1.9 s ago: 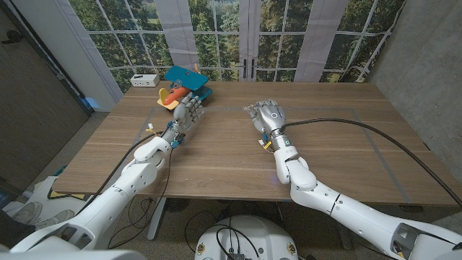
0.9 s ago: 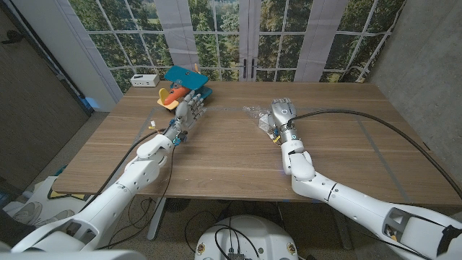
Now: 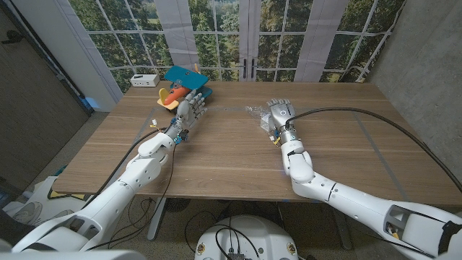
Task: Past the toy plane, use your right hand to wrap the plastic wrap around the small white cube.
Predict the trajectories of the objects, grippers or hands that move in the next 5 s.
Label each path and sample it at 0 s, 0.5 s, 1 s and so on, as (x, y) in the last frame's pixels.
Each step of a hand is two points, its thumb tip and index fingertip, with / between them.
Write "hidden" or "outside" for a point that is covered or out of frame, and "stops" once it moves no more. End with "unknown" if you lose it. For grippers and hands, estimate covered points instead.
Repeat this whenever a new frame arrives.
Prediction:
right robot hand: (270, 115)/(267, 103) (269, 108)/(268, 96) (262, 107)/(261, 102) (252, 108)/(257, 106) (248, 110)/(252, 108) (248, 116)/(255, 112) (255, 120)/(264, 115) (256, 120)/(263, 114) (252, 117)/(258, 111) (246, 113)/(250, 107) (239, 110)/(243, 104)

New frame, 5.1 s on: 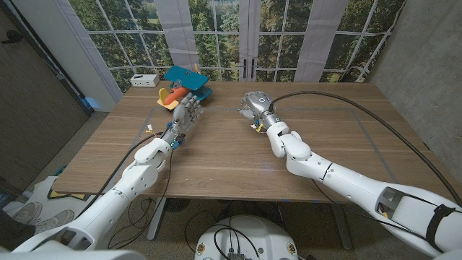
clear plastic wrap: (260, 113) (259, 112) (260, 112) (261, 112) (262, 112) (262, 113) (266, 110) (269, 111) stops
right robot hand: (238, 110)/(242, 103) (238, 109)/(243, 103) (242, 109)/(246, 103) (246, 109)/(250, 103) (249, 109)/(253, 103) (246, 109)/(250, 103) (253, 103)/(258, 92) (259, 106)/(264, 96) (262, 109)/(267, 101) (263, 109)/(269, 101) (262, 105)/(267, 97)

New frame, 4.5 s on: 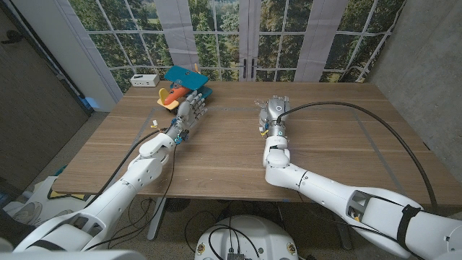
robot's right hand: (267, 106) (261, 101) (263, 98) (272, 101) (272, 108) (276, 113) (276, 107) (270, 103) (279, 99) (270, 101) (257, 103)

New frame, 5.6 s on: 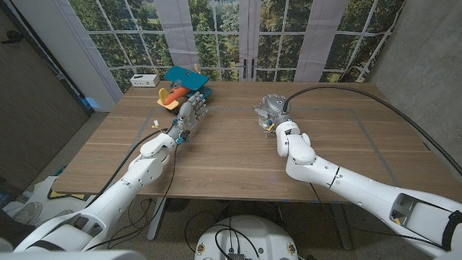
right robot hand: (254, 108)/(261, 101) (259, 106)/(269, 103) (264, 107)/(273, 103) (268, 109)/(276, 102) (263, 106)/(267, 94) (246, 101)/(250, 92) (236, 103)/(244, 100) (245, 109)/(254, 106) (252, 115)/(261, 110) (252, 120)/(262, 115) (254, 121)/(262, 116)

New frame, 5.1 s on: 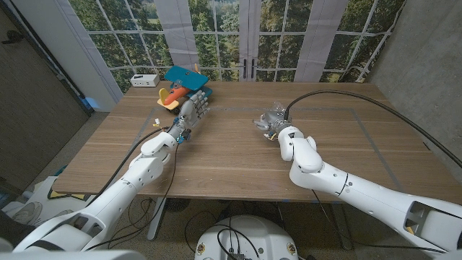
right robot hand: (254, 121)/(263, 116) (257, 123)/(265, 110) (261, 120)/(271, 110) (271, 129)/(279, 117) (279, 141)/(285, 129) (281, 143)/(287, 131) (281, 142)/(287, 131) (281, 136)/(286, 125) (279, 128)/(284, 116) (278, 121)/(282, 108) (274, 117)/(278, 103)

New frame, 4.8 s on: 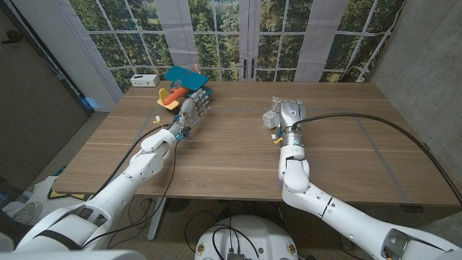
right robot hand: (276, 118)/(281, 104) (273, 117)/(276, 103) (271, 116)/(276, 102) (271, 115)/(279, 101) (274, 112)/(282, 105) (278, 108)/(292, 105) (284, 112)/(297, 112) (284, 116)/(296, 114) (281, 117)/(293, 114) stops

